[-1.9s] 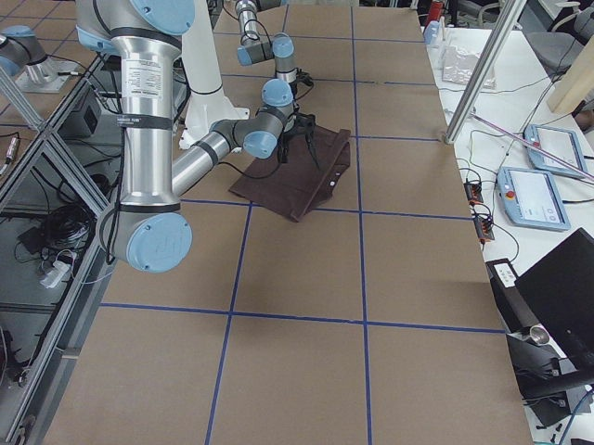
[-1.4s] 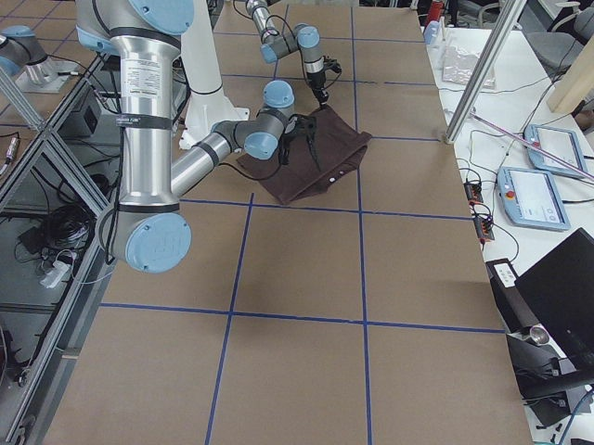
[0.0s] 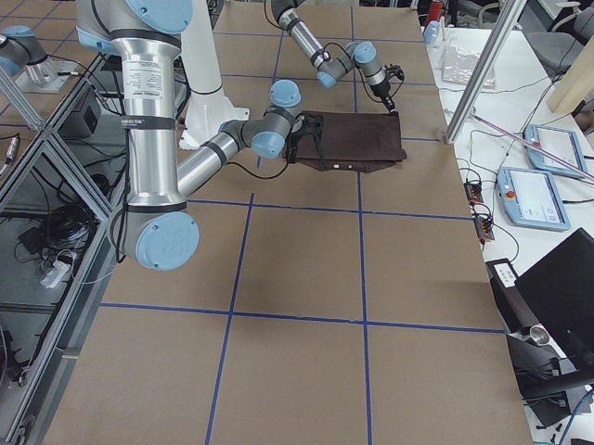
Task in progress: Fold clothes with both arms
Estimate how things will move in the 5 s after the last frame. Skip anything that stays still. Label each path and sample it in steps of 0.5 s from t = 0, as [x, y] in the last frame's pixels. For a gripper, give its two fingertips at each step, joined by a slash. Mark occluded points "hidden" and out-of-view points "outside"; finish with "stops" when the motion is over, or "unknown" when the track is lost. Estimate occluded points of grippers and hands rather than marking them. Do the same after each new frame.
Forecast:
robot's left gripper: [392, 114]/[393, 115] [396, 100]/[401, 108] [380, 84]/[385, 94] [362, 80]/[365, 90] [360, 81]/[363, 90] [359, 81]/[362, 90] [357, 82]/[361, 91] stops
robot's right gripper: [297, 139]/[294, 161] [300, 141]/[297, 162] [301, 136]/[298, 153] [298, 138]/[296, 152] [296, 146]/[293, 159] [294, 150]/[292, 162] [294, 153]/[292, 164] [297, 157]/[296, 168] [298, 151]/[297, 162] [293, 145]/[293, 157] [288, 146]/[289, 158]

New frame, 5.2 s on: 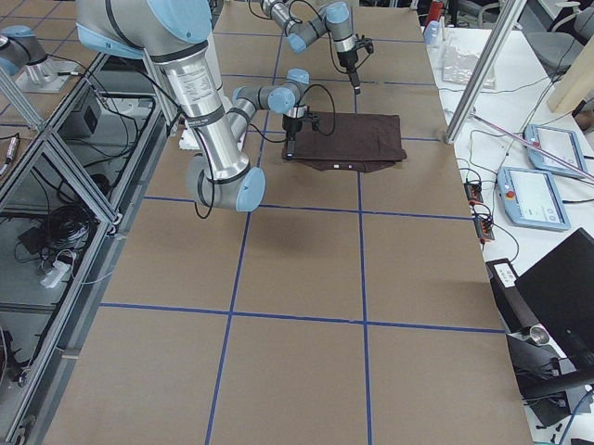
robot's left gripper: [354, 85]/[358, 94] [354, 86]/[357, 94] [354, 86]/[357, 94] [354, 86]/[357, 94] [354, 86]/[357, 94] [352, 86]/[355, 94] [337, 86]/[341, 93] [336, 82]/[339, 88] stops
robot's right gripper: [288, 148]/[288, 160] [287, 152]/[287, 163] [288, 154]/[289, 165] [292, 160]/[292, 171] [293, 168]/[293, 181] [312, 145]/[314, 160] [322, 135]/[324, 151] [342, 140]/[346, 155] [346, 153]/[351, 166] [345, 158]/[351, 171] [346, 159]/[352, 172]

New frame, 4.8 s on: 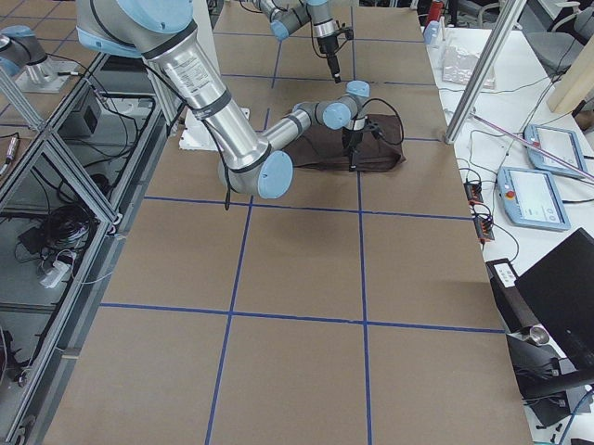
robot's left gripper: [335, 78]/[338, 83] [335, 78]/[338, 83] [335, 79]/[337, 84] [320, 87]/[326, 93] [295, 101]/[303, 109] [288, 108]/[295, 116] [289, 112]/[295, 118] [292, 115]/[292, 116] [290, 109]/[290, 109] stops
robot's right gripper: [345, 158]/[351, 171] [350, 162]/[355, 176] [356, 165]/[362, 179] [346, 146]/[351, 162] [322, 133]/[323, 150] [318, 129]/[318, 146] [317, 128]/[318, 145] [317, 128]/[318, 146] [309, 125]/[304, 142] [294, 139]/[283, 153] [293, 151]/[280, 164]

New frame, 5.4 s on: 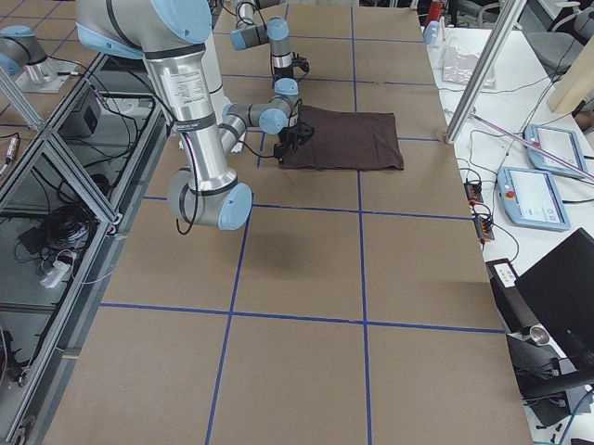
robot's right gripper: [294, 151]/[282, 163] [294, 152]/[281, 164] [292, 154]/[280, 165] [290, 157]/[283, 164] [288, 157]/[287, 159] [290, 153]/[289, 153] [292, 152]/[288, 156] [295, 148]/[282, 158] stops

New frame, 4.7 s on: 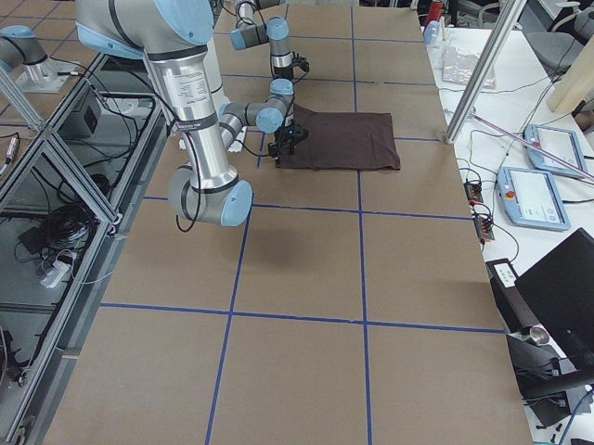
dark brown shirt: [336, 139] [336, 139] [335, 139] [335, 139] [336, 138] [333, 137] [324, 135] [325, 134] [331, 133] [334, 134] [337, 135]
robot's left gripper: [289, 108]/[289, 108] [289, 108]/[289, 108] [289, 108]/[289, 108] [289, 108]/[289, 108] [289, 107]/[289, 108] [282, 101]/[282, 102] [263, 99]/[263, 99] [277, 93]/[278, 93] [308, 89]/[308, 89] [328, 92]/[328, 92] [358, 97]/[364, 100]
robot's right gripper: [291, 153]/[277, 162] [290, 154]/[278, 162] [290, 153]/[280, 160] [287, 154]/[285, 156] [288, 149]/[287, 150] [283, 143]/[283, 143] [273, 137]/[272, 137] [292, 134]/[291, 134] [325, 132]/[324, 132] [345, 129]/[345, 129] [373, 136]/[364, 144]

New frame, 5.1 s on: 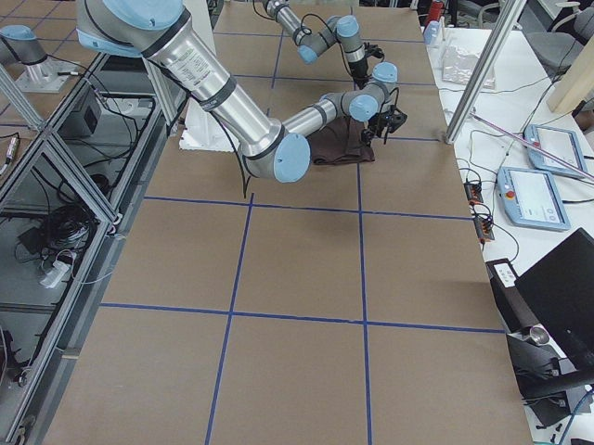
robot's left gripper: [364, 93]/[370, 98] [372, 79]/[380, 86] [370, 73]/[377, 81] [369, 72]/[376, 80] [370, 70]/[377, 77] [370, 69]/[377, 76] [370, 68]/[377, 76] [370, 68]/[376, 76] [370, 63]/[376, 70] [372, 31]/[372, 40] outside/[362, 1]
robot's right gripper: [377, 136]/[367, 145] [379, 122]/[367, 136] [347, 124]/[340, 135] [338, 123]/[335, 134] [339, 128]/[337, 139] [342, 131]/[340, 142] [351, 138]/[349, 148] [367, 145]/[367, 156] [389, 145]/[391, 157] [395, 158]/[400, 175] [368, 215]/[375, 242]

